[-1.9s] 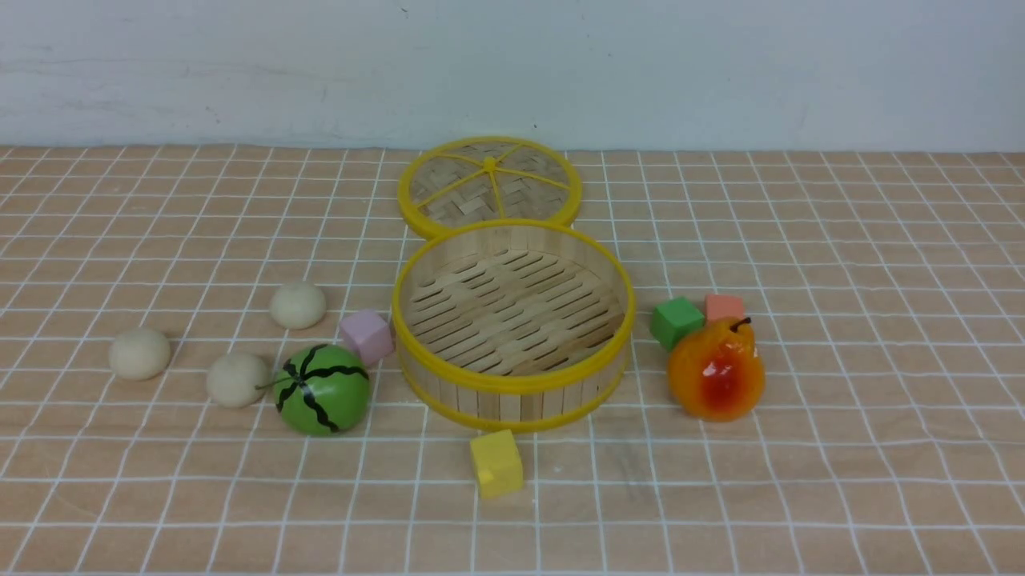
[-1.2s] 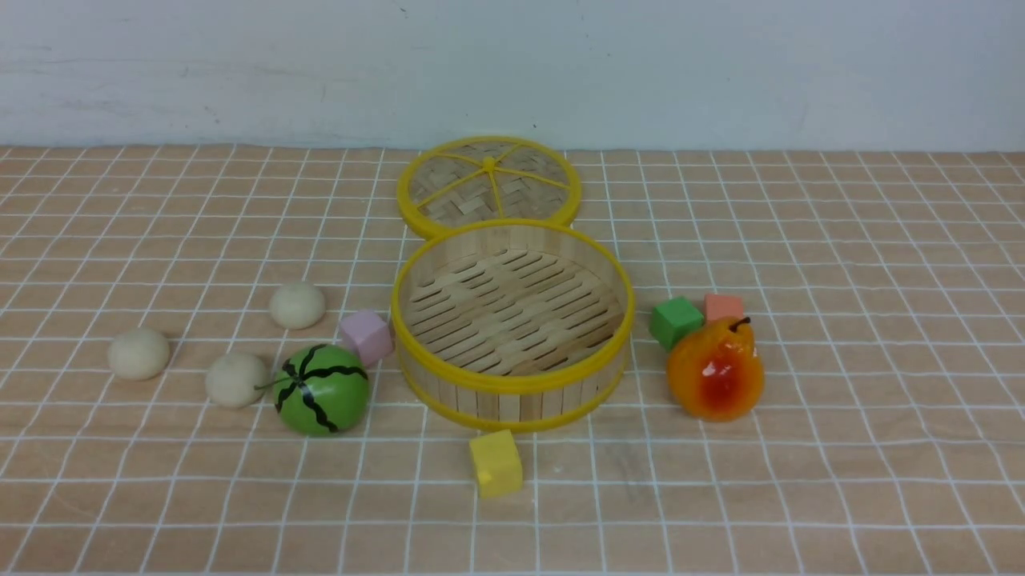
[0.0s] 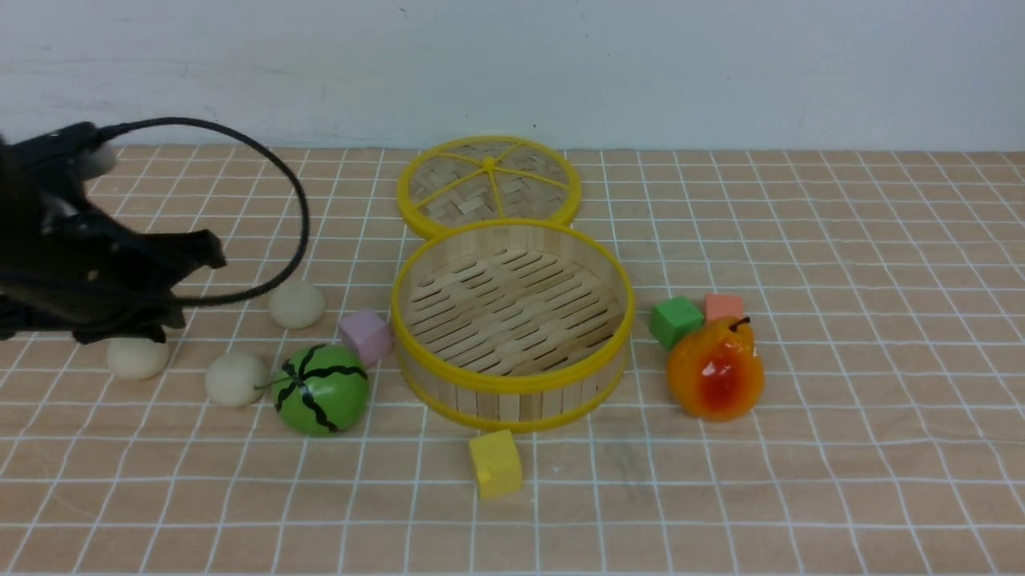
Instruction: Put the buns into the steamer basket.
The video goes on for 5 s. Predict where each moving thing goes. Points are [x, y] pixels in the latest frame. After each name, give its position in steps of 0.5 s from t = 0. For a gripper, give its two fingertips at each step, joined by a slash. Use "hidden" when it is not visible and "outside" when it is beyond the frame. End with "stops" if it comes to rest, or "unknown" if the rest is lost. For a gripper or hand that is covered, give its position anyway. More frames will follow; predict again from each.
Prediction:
white bun: [237, 379] [237, 379] [237, 379] [240, 261] [471, 278] [564, 305] [564, 328] stops
robot's left gripper: [170, 299]/[189, 291] [225, 336]/[255, 326] [246, 353]/[262, 348] [253, 230]/[253, 230] [555, 198]/[556, 198] [575, 304]/[582, 303] [466, 196]/[522, 197] [123, 242]/[167, 226] [106, 294]/[146, 276] [123, 328]/[161, 312] [144, 330]/[145, 329]

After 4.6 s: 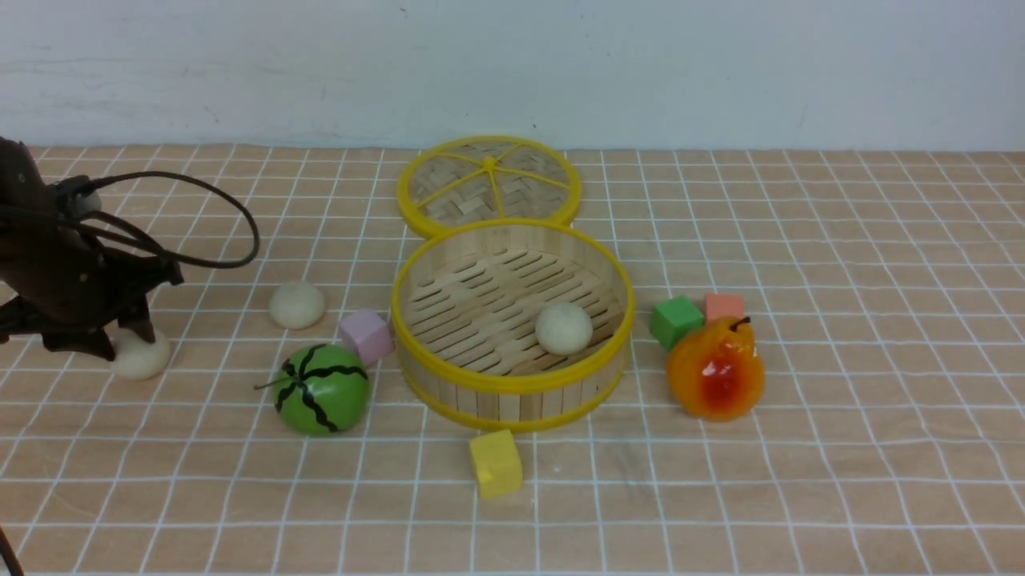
white bun: [139, 354] [136, 343] [346, 252] [492, 324] [485, 331] stops
white bun: [296, 304] [296, 304] [296, 304] [296, 304] [296, 304] [296, 304] [316, 270] [353, 206] [473, 254] [512, 281] [512, 282]
robot's left gripper: [124, 329]/[161, 314] [143, 324]/[144, 323] [397, 182]/[397, 182] [490, 298]/[517, 291] [357, 206]/[419, 202] [274, 254]/[318, 242] [304, 287]/[329, 280] [328, 218]/[328, 218] [515, 212]/[518, 211] [487, 226]/[531, 215] outside

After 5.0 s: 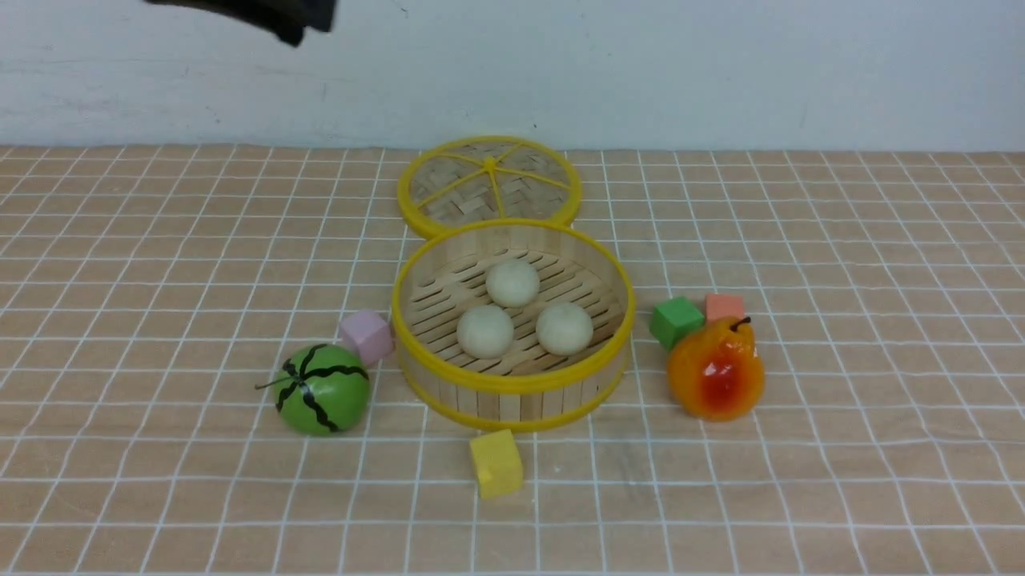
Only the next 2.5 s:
robot's left gripper: outside outside [11, 541]/[11, 541] outside outside outside

